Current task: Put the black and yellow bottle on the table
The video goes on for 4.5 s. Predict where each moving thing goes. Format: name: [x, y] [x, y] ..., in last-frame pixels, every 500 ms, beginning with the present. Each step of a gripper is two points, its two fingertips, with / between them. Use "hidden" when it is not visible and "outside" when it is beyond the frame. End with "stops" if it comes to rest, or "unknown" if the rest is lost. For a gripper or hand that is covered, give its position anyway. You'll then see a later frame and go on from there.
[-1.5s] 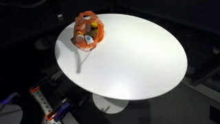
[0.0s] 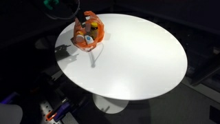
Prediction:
black and yellow bottle: [94, 31] [94, 31] [94, 31] [94, 31] [96, 28] [99, 23] [104, 35] [109, 46] [106, 51] [107, 51]
robot gripper: [84, 28]/[78, 21] [96, 28]/[90, 22] [98, 29]/[91, 23] [97, 27]/[93, 24] [98, 24]/[94, 21] [102, 18]/[98, 14] [108, 30]/[103, 26] [113, 41]/[108, 37] [109, 45]/[105, 40] [101, 38]/[95, 30]

